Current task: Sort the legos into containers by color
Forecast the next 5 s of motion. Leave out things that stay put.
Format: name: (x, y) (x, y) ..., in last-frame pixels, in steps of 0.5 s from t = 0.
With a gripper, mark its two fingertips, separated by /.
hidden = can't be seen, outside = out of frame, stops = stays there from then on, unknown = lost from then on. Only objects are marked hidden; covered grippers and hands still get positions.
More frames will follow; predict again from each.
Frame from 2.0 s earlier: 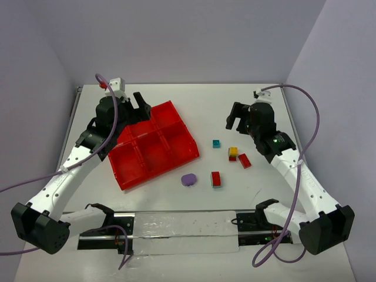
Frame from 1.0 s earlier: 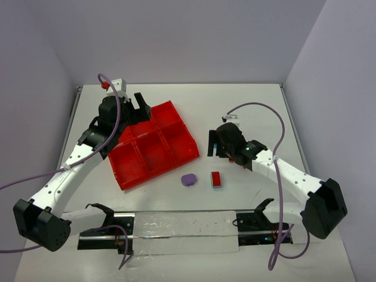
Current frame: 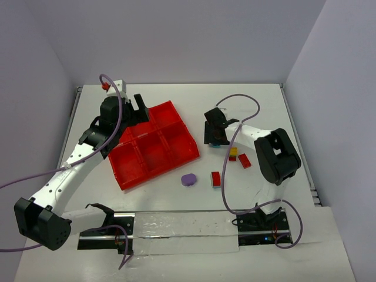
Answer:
small teal brick: (216, 143) (216, 140) hidden hidden (162, 115) stops
small yellow brick: (233, 152) (233, 152) (233, 152) hidden hidden (233, 152) (233, 152) (233, 152) (232, 151) (225, 140) (206, 129)
small green brick: (233, 155) (233, 155) (233, 155) hidden hidden (233, 155) (233, 155) (233, 155) (232, 154) (224, 142) (202, 131)
red curved brick: (232, 156) (232, 156) (232, 156) hidden hidden (232, 156) (232, 156) (232, 156) (231, 156) (223, 143) (199, 132)
robot's left gripper: (127, 113)/(147, 109) (125, 113)/(146, 109) (117, 116)/(137, 110) (101, 116)/(122, 106) (103, 116)/(123, 107) (105, 116)/(125, 107) (111, 114)/(131, 106) (112, 115)/(132, 107) (113, 115)/(132, 107) (118, 115)/(137, 108) (157, 121)/(165, 122)
robot's right gripper: (209, 142)/(222, 143) (213, 142)/(219, 142) (185, 111)/(192, 111) (160, 106)/(167, 106) (156, 110)/(171, 107) (195, 109)/(212, 109) (232, 148)/(249, 151) (228, 149)/(240, 152) (230, 150)/(237, 152) (223, 140)/(230, 141) (202, 126)/(206, 125)

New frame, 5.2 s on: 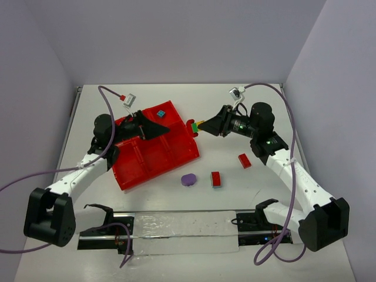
small yellow brick: (200, 125) (190, 131) (184, 135) (184, 135) (188, 133) (187, 130) (178, 136) (175, 145) stops
small green brick: (194, 127) (185, 134) (179, 137) (176, 138) (168, 134) (154, 124) (152, 123) (153, 125) (157, 133) (159, 135) (160, 135)
red curved brick: (191, 128) (181, 135) (175, 138) (172, 138) (164, 135) (151, 126) (148, 125) (149, 127) (154, 134) stops
robot's left gripper: (166, 128)/(170, 129) (177, 132)/(175, 137) (179, 135)/(178, 138) (178, 136)/(178, 137) (163, 130)/(164, 132) (150, 122)/(153, 121) (149, 122)/(152, 121) (150, 123)/(153, 123) (157, 130)/(158, 131) (159, 132)/(159, 135) (159, 131)/(160, 134)
robot's right gripper: (198, 125)/(201, 125) (186, 133)/(188, 132) (181, 135)/(183, 134) (181, 135)/(183, 134) (189, 131)/(193, 130) (184, 130)/(190, 130) (174, 135)/(183, 134) (172, 133)/(185, 130) (173, 138)/(181, 129) (169, 141)/(175, 132) (163, 141)/(169, 133)

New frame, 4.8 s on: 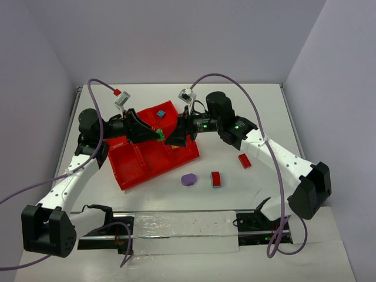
small green brick: (160, 135) (159, 134) (153, 128) (154, 134) (155, 138) (156, 138) (156, 137) (155, 137) (155, 139) (155, 140) (153, 142)
red curved brick: (156, 136) (155, 135) (150, 129) (151, 135) (151, 138) (151, 138) (151, 138) (150, 138) (150, 140) stops
robot's left gripper: (159, 132)/(160, 135) (159, 131)/(160, 134) (151, 123)/(155, 128) (153, 129)/(157, 135) (155, 134)/(158, 142) (155, 133)/(158, 141) (156, 133)/(159, 141) (155, 133)/(158, 142) (155, 135)/(157, 144) (154, 135)/(157, 144) (153, 132)/(158, 146)
robot's right gripper: (164, 142)/(170, 135) (167, 140)/(174, 131) (175, 130)/(186, 131) (164, 127)/(171, 132) (160, 127)/(167, 133) (156, 134)/(163, 139) (155, 139)/(158, 142) (154, 139)/(156, 142) (152, 138)/(154, 141) stops

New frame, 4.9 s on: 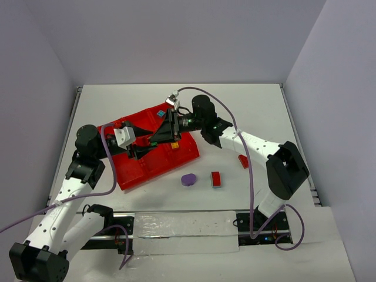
small green brick: (153, 142) (152, 142) (152, 142) (153, 142) (154, 143) (159, 144) (170, 138) (178, 131) (163, 140) (154, 146) (154, 154)
red curved brick: (147, 142) (147, 142) (147, 142) (147, 143) (148, 144) (150, 146) (147, 143) (135, 120) (128, 117) hidden (124, 163)
robot's left gripper: (153, 132)/(158, 146) (151, 133)/(156, 147) (148, 136)/(154, 149) (148, 137)/(153, 149) (149, 139)/(153, 147) (151, 143)/(154, 151) (148, 140)/(152, 147) (132, 112)/(139, 114) (122, 114)/(129, 112) (115, 137)/(122, 134) (118, 162)/(124, 157)
robot's right gripper: (150, 140)/(152, 142) (149, 140)/(151, 142) (149, 140)/(151, 142) (150, 139)/(152, 141) (151, 140)/(153, 142) (156, 141)/(158, 144) (167, 136)/(171, 138) (180, 127)/(186, 127) (157, 140)/(164, 139) (150, 146)/(157, 144) (142, 144)/(159, 138)

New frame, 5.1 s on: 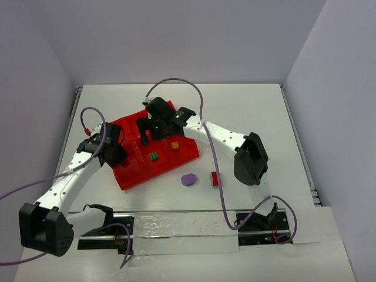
red rectangular brick: hidden (244, 160) (244, 160) (244, 160) (244, 160) (232, 163) (232, 163) (229, 163) (225, 149) hidden hidden
robot's left gripper: (119, 162)/(125, 158) (117, 168)/(132, 155) (122, 129)/(140, 119) (135, 126)/(154, 119) (135, 126)/(154, 119) (136, 126)/(155, 120) (137, 126)/(156, 120) (137, 126)/(156, 120) (135, 126)/(154, 120) (114, 123)/(132, 112) (102, 113)/(119, 100)
robot's right gripper: (143, 143)/(159, 137) (193, 127)/(211, 126) (216, 163)/(233, 164) (236, 147)/(253, 156) (234, 147)/(248, 157) (223, 154)/(238, 162) (224, 160)/(238, 165) (225, 164)/(232, 165) (222, 149)/(229, 151) (171, 139)/(178, 138) (129, 156)/(136, 153)

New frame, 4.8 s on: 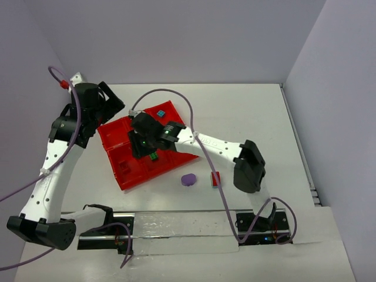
red, blue and green brick stack: (216, 180) (216, 180) (216, 180) (216, 180) (216, 180) (216, 180) (215, 178) (203, 158) (184, 143) (174, 138) (171, 137)
robot's left gripper: (104, 115)/(121, 102) (101, 113)/(118, 99) (101, 114)/(117, 100) (106, 118)/(123, 106) (111, 117)/(127, 105) (112, 118)/(129, 106) (112, 118)/(129, 107) (136, 123)/(150, 116) (160, 131)/(164, 130) (164, 136)/(163, 141) (170, 141)/(168, 145)
robot's right gripper: (135, 155)/(142, 152) (123, 159)/(134, 155) (132, 158)/(147, 152) (210, 153)/(229, 154) (213, 173)/(230, 173) (209, 177)/(224, 176) (211, 179)/(218, 178) (198, 155)/(205, 154) (181, 142)/(185, 141) (176, 140)/(178, 139) (172, 138)/(174, 137)

